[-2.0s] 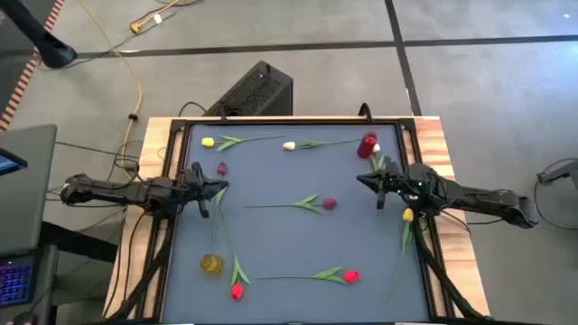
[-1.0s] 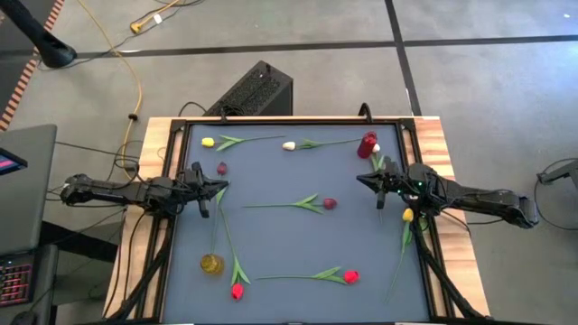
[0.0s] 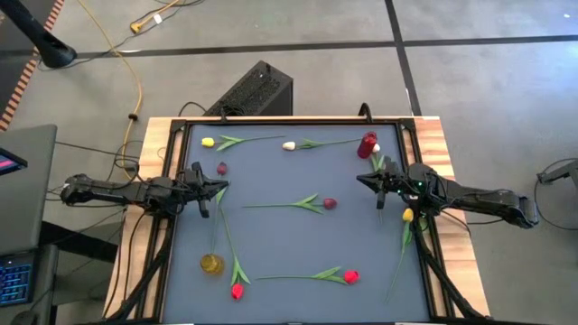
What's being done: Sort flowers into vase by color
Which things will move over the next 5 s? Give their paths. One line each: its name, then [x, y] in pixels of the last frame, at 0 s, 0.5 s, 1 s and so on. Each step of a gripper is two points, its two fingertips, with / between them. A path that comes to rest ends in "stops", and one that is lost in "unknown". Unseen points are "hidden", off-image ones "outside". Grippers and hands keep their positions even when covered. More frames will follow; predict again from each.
robot's left gripper: [228, 184]/[228, 184] [228, 184]/[228, 184] [229, 188]/[229, 188] [228, 185]/[228, 185] [233, 174]/[235, 184] [245, 169]/[249, 183] [262, 190]/[262, 203] [284, 200]/[283, 213] [286, 203]/[286, 215] [280, 208]/[281, 212] [278, 208]/[278, 208]
robot's right gripper: [357, 179]/[357, 178] [357, 179]/[357, 178] [357, 178]/[357, 177] [357, 174]/[357, 173] [353, 187]/[353, 186] [355, 193]/[356, 191] [342, 202]/[345, 194] [344, 205]/[347, 196] [345, 209]/[348, 200] stops

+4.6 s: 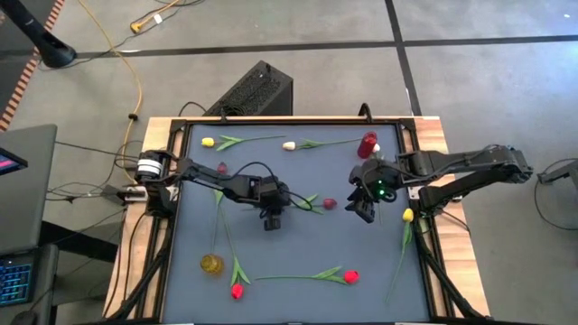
dark red tulip: [298, 204] [296, 192] [292, 167] [287, 136] [286, 131] [289, 138] [293, 136] [294, 141] [295, 142] [295, 142] [310, 134]
robot's left gripper: [280, 209]/[280, 211] [279, 205]/[279, 205] [271, 173]/[271, 173] [273, 155]/[273, 155] [276, 157]/[276, 157] [278, 165]/[278, 165] [283, 162]/[283, 162] [287, 164]/[287, 164] [287, 165]/[287, 165] [287, 162]/[287, 162] [285, 157]/[287, 165]
robot's right gripper: [345, 210]/[348, 201] [345, 212]/[348, 203] [340, 214]/[341, 206] [322, 192]/[323, 183] [290, 169]/[290, 159] [282, 165]/[282, 155] [282, 165]/[282, 155] [282, 166]/[282, 156] [282, 163]/[282, 158] [282, 161]/[282, 160] [293, 155]/[293, 155]

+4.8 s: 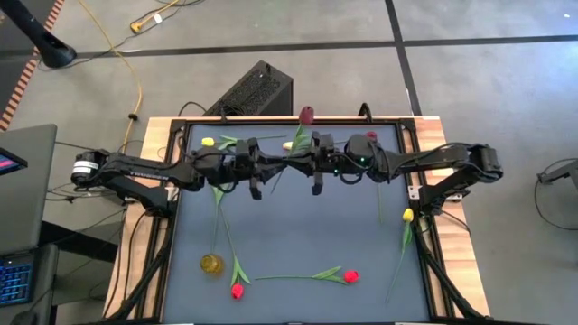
dark red tulip: [295, 143] [331, 121] [368, 100] [389, 88] [389, 90] [387, 93] [383, 112] [383, 122] [386, 125] stops
robot's left gripper: [286, 158]/[287, 163] [282, 159]/[286, 169] [282, 160]/[286, 170] [281, 162]/[285, 171] [281, 162]/[285, 170] [281, 162]/[285, 170] [281, 162]/[285, 171] [281, 168]/[284, 177] [270, 188]/[272, 199] [257, 199]/[261, 208] [244, 220]/[247, 231]
robot's right gripper: [283, 161]/[283, 161] [323, 136]/[324, 135] [367, 104]/[367, 104] [379, 103]/[379, 103] [379, 104]/[380, 104] [378, 107]/[380, 107] [378, 120]/[382, 117] [377, 134]/[386, 128] [373, 162]/[380, 154] [366, 196]/[370, 187] [356, 228]/[362, 219]

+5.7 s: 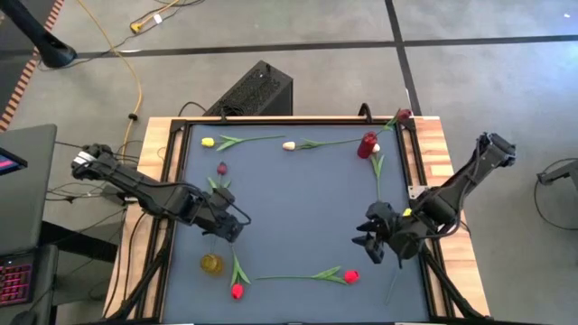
dark red tulip: [219, 198] [219, 198] [219, 198] [219, 198] [219, 198] [240, 180] [273, 158] [300, 157] [308, 159] [316, 161] [319, 162]
robot's left gripper: [229, 215]/[238, 222] [217, 210]/[227, 214] [212, 212]/[222, 215] [214, 216]/[222, 219] [213, 219]/[220, 222] [233, 199]/[233, 199] [270, 177]/[271, 177] [289, 186]/[289, 186] [307, 195]/[307, 195] stops
robot's right gripper: [352, 241]/[357, 230] [352, 244]/[356, 231] [347, 235]/[352, 223] [347, 237]/[352, 225] [347, 237]/[352, 225] [347, 236]/[352, 224] [343, 233]/[347, 221] [341, 212]/[344, 198] [331, 191]/[327, 176] [310, 195]/[307, 180] [305, 196]/[304, 182]

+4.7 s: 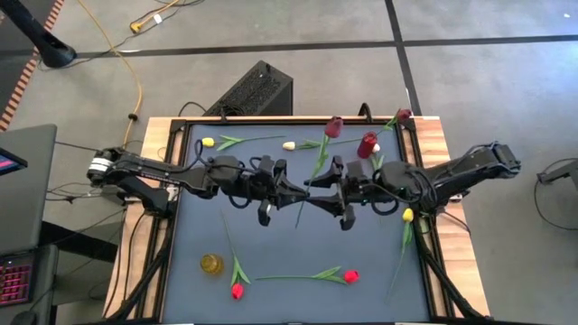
dark red tulip: [320, 162] [319, 162] [321, 166] [368, 161] [389, 153] [387, 141] [382, 132] [380, 129] [378, 125] [379, 127] [379, 130]
robot's left gripper: [309, 195]/[309, 195] [309, 195]/[309, 195] [310, 191]/[309, 193] [299, 182]/[301, 195] [295, 162]/[300, 173] [291, 147]/[298, 156] [290, 150]/[296, 160] stops
robot's right gripper: [306, 198]/[304, 182] [305, 193]/[304, 184] [306, 189]/[306, 189] [355, 178]/[355, 177] [376, 161]/[376, 161] [371, 144]/[371, 144] [374, 129]/[374, 128] [371, 125]/[371, 125] [371, 124]/[372, 124] stops

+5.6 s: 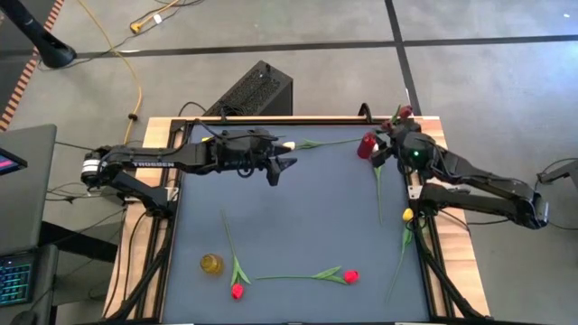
robot's left gripper: [291, 150]/[297, 160] [292, 152]/[297, 161] [288, 171]/[291, 181] [286, 188]/[287, 200] [288, 198]/[290, 209] [289, 219]/[293, 229] [281, 248]/[282, 262] [302, 264]/[301, 278] [306, 270]/[303, 284] [295, 274]/[294, 280] [298, 246]/[298, 246]
robot's right gripper: [373, 136]/[382, 130] [374, 141]/[384, 135] [371, 169]/[378, 162] [368, 201]/[371, 191] [369, 227]/[370, 217] [365, 264]/[360, 250] [353, 274]/[350, 260] [376, 275]/[379, 264] [378, 271]/[383, 261] stops

